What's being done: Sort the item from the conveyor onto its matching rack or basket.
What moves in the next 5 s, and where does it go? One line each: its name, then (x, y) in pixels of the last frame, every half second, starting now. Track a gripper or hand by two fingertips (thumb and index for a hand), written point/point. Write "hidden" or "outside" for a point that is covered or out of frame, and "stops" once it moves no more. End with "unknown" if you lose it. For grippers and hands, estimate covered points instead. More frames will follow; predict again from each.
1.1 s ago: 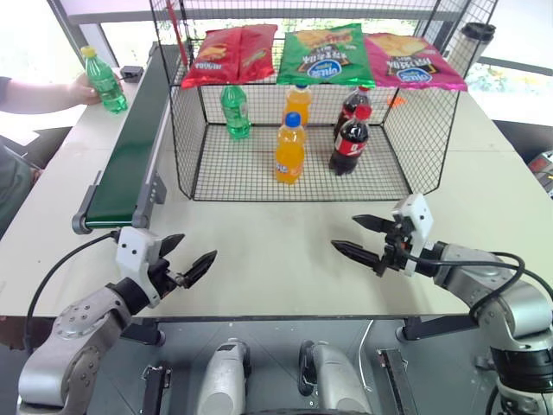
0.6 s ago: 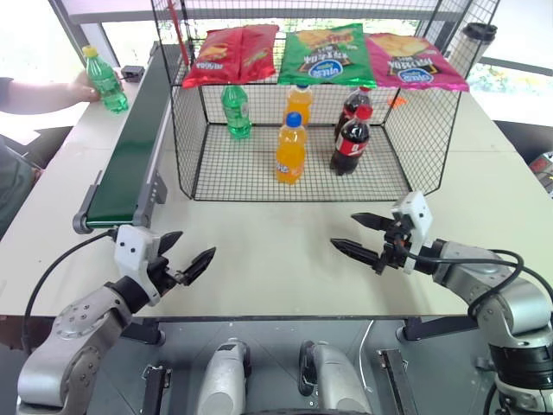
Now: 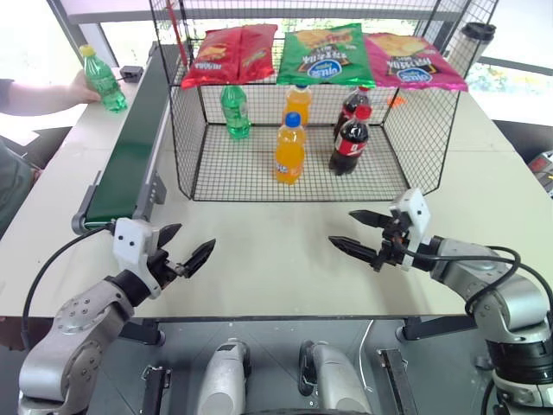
green soda bottle with yellow cap: (104, 80) (138, 25) (147, 45) (139, 64) (126, 86) (111, 112) (104, 140) (127, 145) (229, 145) (232, 142) (227, 144)
left gripper: (181, 224)/(216, 239) (179, 217)/(214, 232) (179, 200)/(216, 215) (97, 173)/(145, 177) (51, 160)/(106, 156) (66, 156)/(121, 151) (81, 151)/(131, 146) (113, 148)/(156, 145) (218, 150)/(253, 155) (217, 147)/(248, 148) (206, 147)/(250, 148)
right gripper: (348, 213)/(328, 237) (347, 213)/(327, 237) (346, 210)/(326, 234) (325, 195)/(308, 227) (309, 191)/(293, 226) (305, 199)/(289, 233) (306, 192)/(291, 226) (318, 195)/(301, 228) (347, 188)/(325, 219) stops
human hand: (100, 96)/(117, 80) (137, 41)/(141, 26) (95, 94)/(100, 82) outside outside outside outside outside outside outside outside

